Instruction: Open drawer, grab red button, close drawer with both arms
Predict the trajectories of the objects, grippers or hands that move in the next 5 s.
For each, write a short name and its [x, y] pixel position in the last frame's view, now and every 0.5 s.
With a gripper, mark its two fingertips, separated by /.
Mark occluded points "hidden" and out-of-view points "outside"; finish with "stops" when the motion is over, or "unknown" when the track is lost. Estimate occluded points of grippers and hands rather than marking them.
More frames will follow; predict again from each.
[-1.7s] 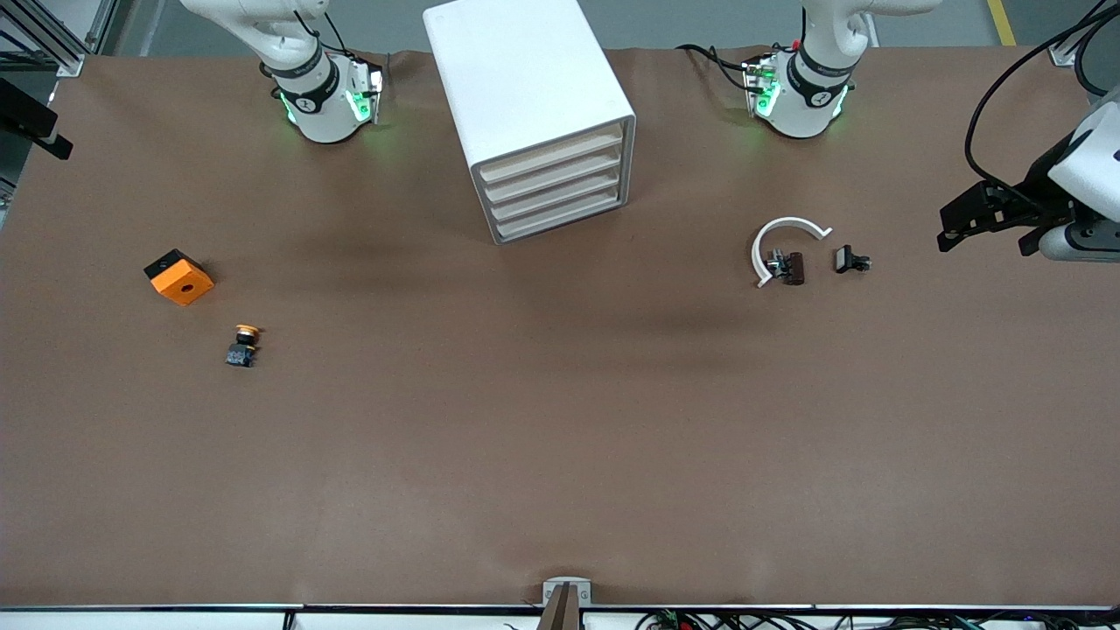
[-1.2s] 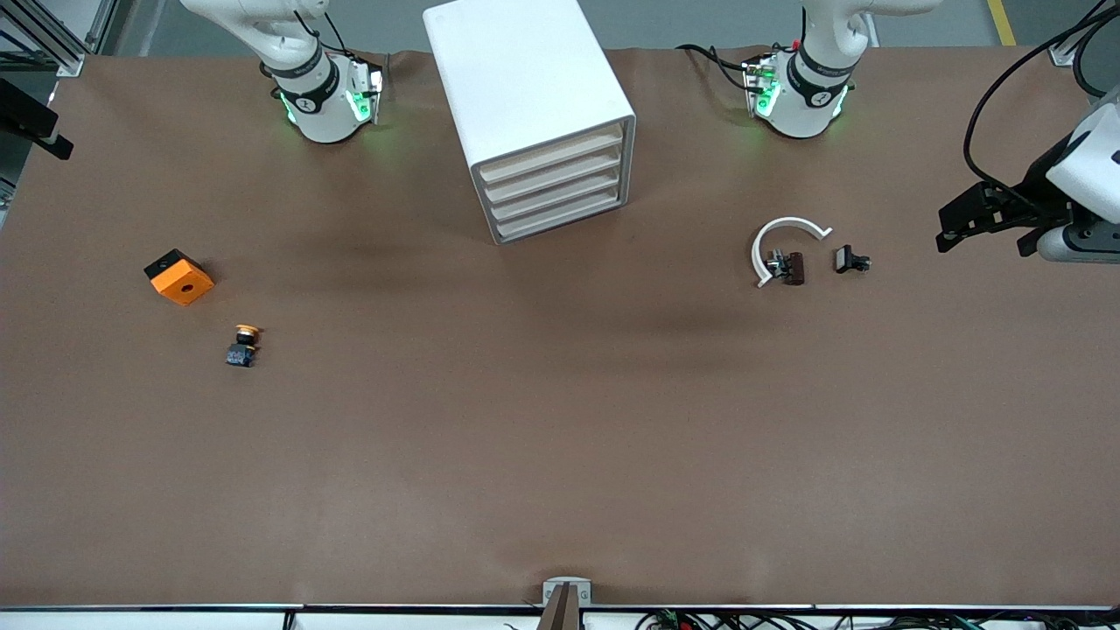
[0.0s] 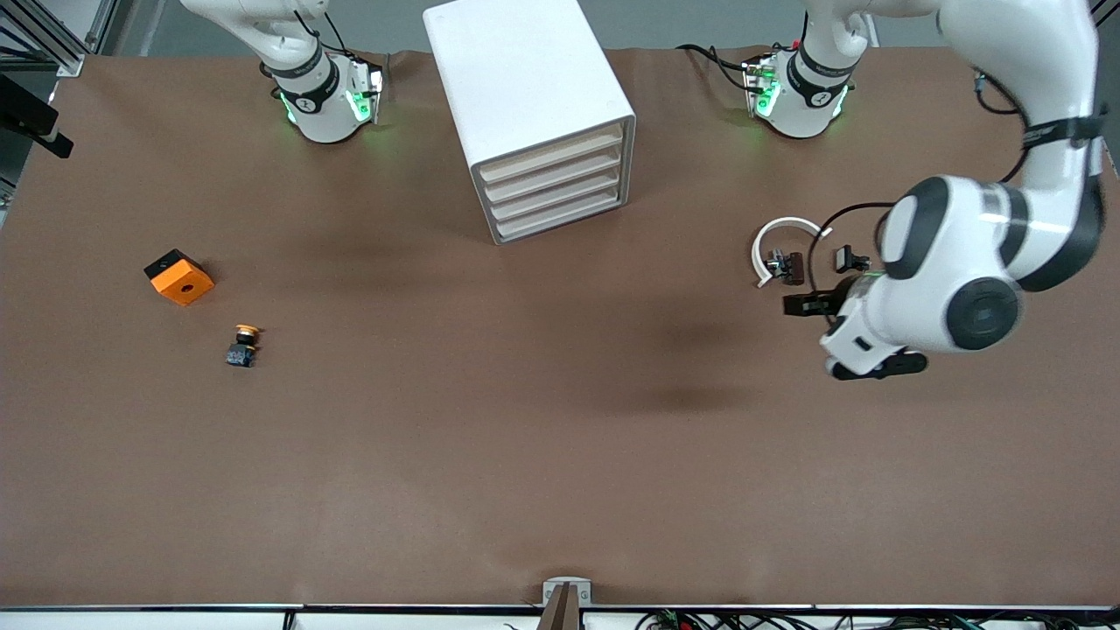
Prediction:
white drawer: [534, 124] [534, 124] [534, 124] [534, 124] [534, 124] [534, 124] [534, 124] [534, 124] [537, 132] [542, 145] [551, 167]
robot's left gripper: [790, 301]/[845, 295] [726, 301]/[771, 272] [677, 275]/[700, 232] [641, 259]/[647, 218] [619, 227]/[619, 192] [606, 193]/[607, 166] [599, 179]/[601, 158] [594, 164]/[594, 153] [595, 164]/[595, 158] [602, 176]/[602, 170] [609, 197]/[610, 191]
robot's right gripper: outside/[69, 152] [25, 181]/[96, 184] [66, 224]/[131, 228] [75, 244]/[138, 248] [115, 274]/[172, 281] [154, 303]/[204, 313] [185, 338]/[230, 346] [201, 341]/[245, 348] [226, 337]/[267, 346] [279, 314]/[319, 330] [371, 266]/[411, 290]

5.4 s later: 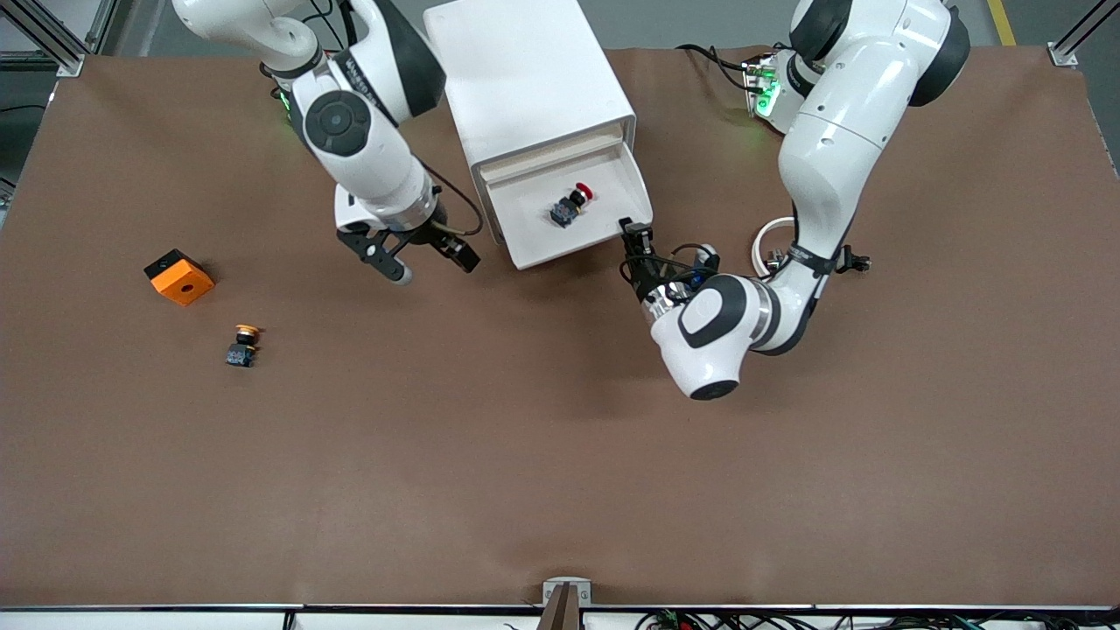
red push button: [571, 205] [579, 225] [581, 231] [581, 231] [582, 231] [584, 232] [546, 244] [471, 272] [345, 328] [310, 345] [293, 345]
white drawer: [562, 191] [570, 211] stops
robot's left gripper: [623, 226]/[623, 220] [631, 253]/[631, 246] [632, 262]/[632, 245] [636, 276]/[634, 239] [640, 283]/[646, 240] [658, 299]/[678, 250] [660, 327]/[694, 283] [650, 349]/[692, 315] [624, 354]/[672, 332] [599, 336]/[646, 318] [572, 305]/[620, 292]
robot's right gripper: [432, 236]/[471, 264] [485, 206]/[523, 238] [538, 209]/[575, 240] [547, 226]/[586, 253] [555, 227]/[593, 255] [565, 236]/[589, 254] [558, 235]/[575, 248] [445, 278]/[467, 289] [324, 341]/[346, 346] [298, 358]/[318, 361] [280, 357]/[299, 360]

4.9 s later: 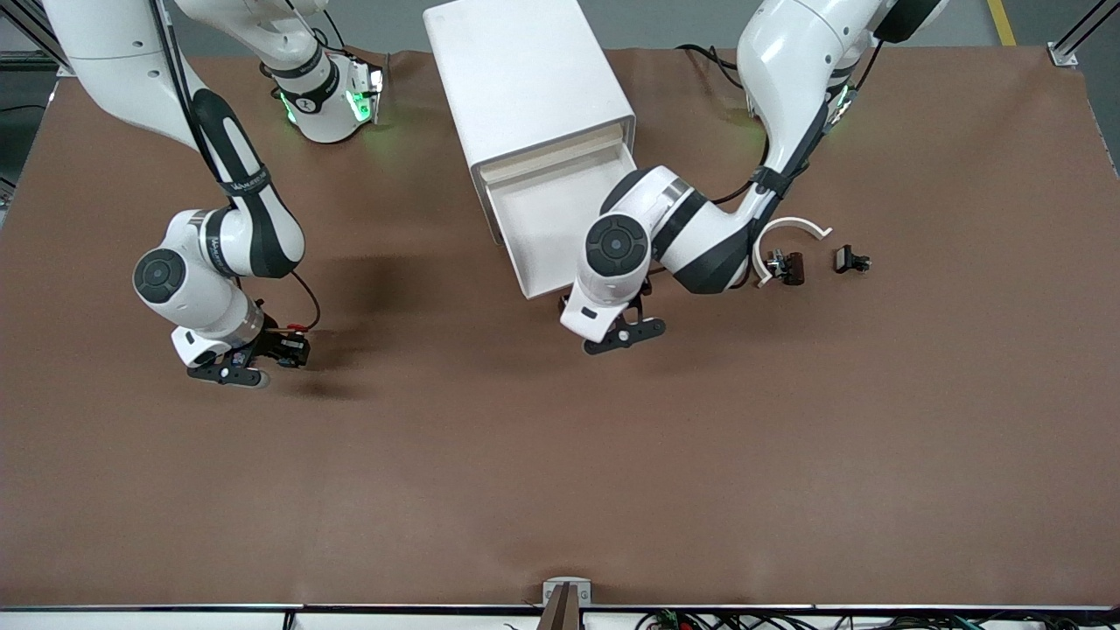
white drawer: [572, 217] [570, 211] [563, 196] [551, 168] [539, 140] [534, 124] stops
robot's left gripper: [579, 312]/[626, 298] [563, 291]/[610, 279] [553, 274]/[600, 261] [541, 239]/[586, 225] [530, 210]/[574, 194] [525, 201]/[568, 184] [524, 203]/[567, 185] [568, 268]/[612, 242] [670, 287]/[720, 264] [796, 285]/[852, 276] [904, 245]/[965, 244]
robot's right gripper: [282, 358]/[302, 360] [282, 356]/[300, 359] [279, 356]/[297, 359] [256, 359]/[299, 365] [243, 353]/[288, 358] [191, 320]/[241, 326] [137, 292]/[193, 299] [101, 273]/[161, 280] [67, 272]/[133, 279] [35, 230]/[106, 240] [22, 176]/[94, 186]

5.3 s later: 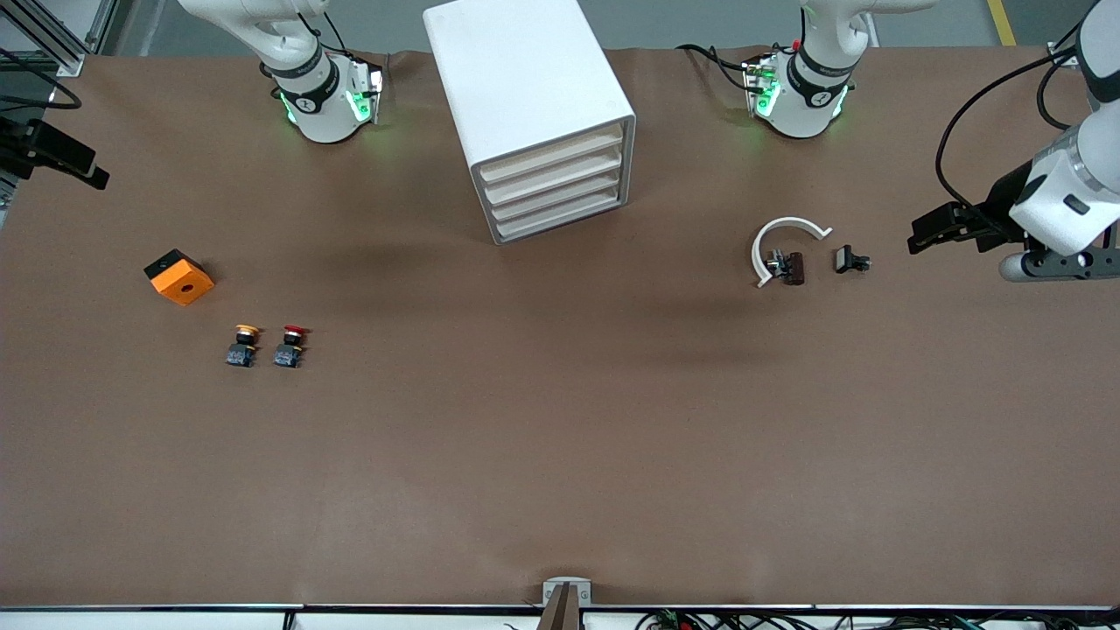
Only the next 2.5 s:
robot's left gripper: [913, 248]/[976, 246] [930, 220]/[998, 219] [927, 205]/[998, 206] [916, 205]/[987, 207] [916, 204]/[988, 207] [924, 219]/[998, 220]

